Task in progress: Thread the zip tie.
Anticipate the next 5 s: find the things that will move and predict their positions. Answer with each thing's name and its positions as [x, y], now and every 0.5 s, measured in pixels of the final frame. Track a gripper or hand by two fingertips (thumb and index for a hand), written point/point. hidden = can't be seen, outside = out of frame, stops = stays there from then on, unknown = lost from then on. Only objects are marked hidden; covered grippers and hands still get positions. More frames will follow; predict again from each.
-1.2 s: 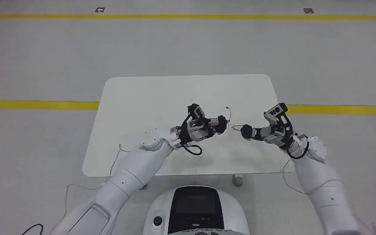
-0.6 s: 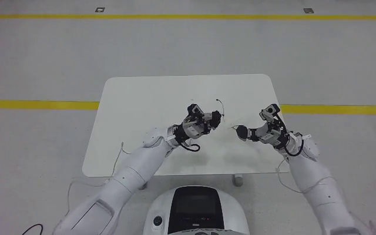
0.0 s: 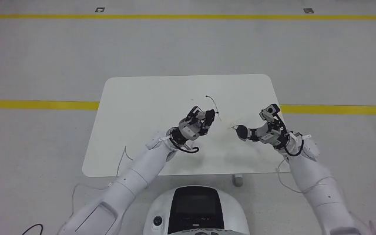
black zip tie: [216, 107] [219, 106] [225, 108] [226, 109] [226, 109] [227, 111] [227, 113] [229, 116] [232, 118] stops
robot's left gripper: [215, 113]/[215, 113] [218, 111]/[218, 111] [224, 114]/[224, 114] stops
robot's right gripper: [264, 110]/[235, 132] [263, 110]/[234, 131] [263, 108]/[230, 130] [243, 113]/[229, 125] [234, 114]/[226, 121] [230, 117]/[227, 119] [229, 118]/[228, 119] [233, 119]/[232, 119] stops

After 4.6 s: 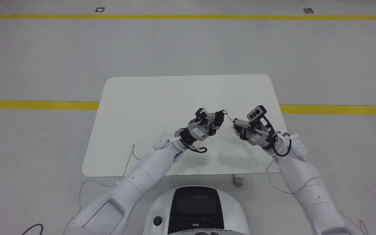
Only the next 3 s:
robot's right gripper: [233, 122]/[232, 122] [232, 122]/[232, 122] [232, 122]/[231, 122] [231, 123]/[231, 123] [231, 124]/[230, 124] [231, 125]/[231, 125] [244, 117]/[231, 129]

